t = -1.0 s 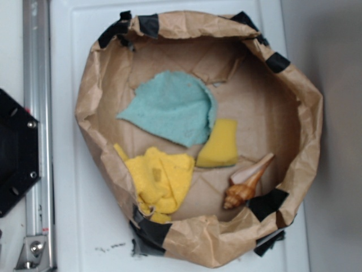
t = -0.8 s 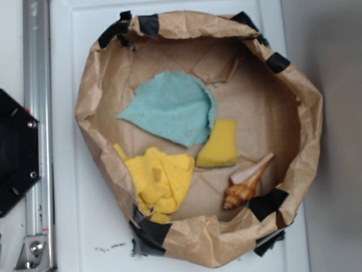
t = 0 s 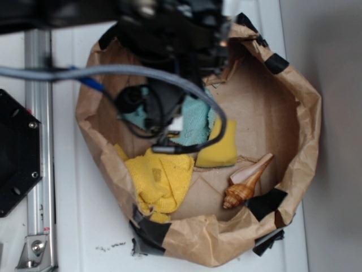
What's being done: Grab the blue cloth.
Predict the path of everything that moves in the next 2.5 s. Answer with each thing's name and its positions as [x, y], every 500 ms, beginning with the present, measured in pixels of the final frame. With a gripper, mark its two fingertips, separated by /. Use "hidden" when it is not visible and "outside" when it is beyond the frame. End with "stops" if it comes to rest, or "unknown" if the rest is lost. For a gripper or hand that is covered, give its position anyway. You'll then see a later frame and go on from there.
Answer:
blue cloth: [172, 108] [172, 108] [172, 108] [173, 107] [175, 104] [175, 95]
yellow sponge: [219, 144] [219, 144] [219, 144] [218, 144] [219, 139] [217, 132]
black robot gripper: [148, 61]/[193, 68] [167, 76]/[209, 83] [165, 101]/[203, 112] [175, 103]/[193, 109] [187, 99]/[194, 101] [187, 86]/[193, 88]

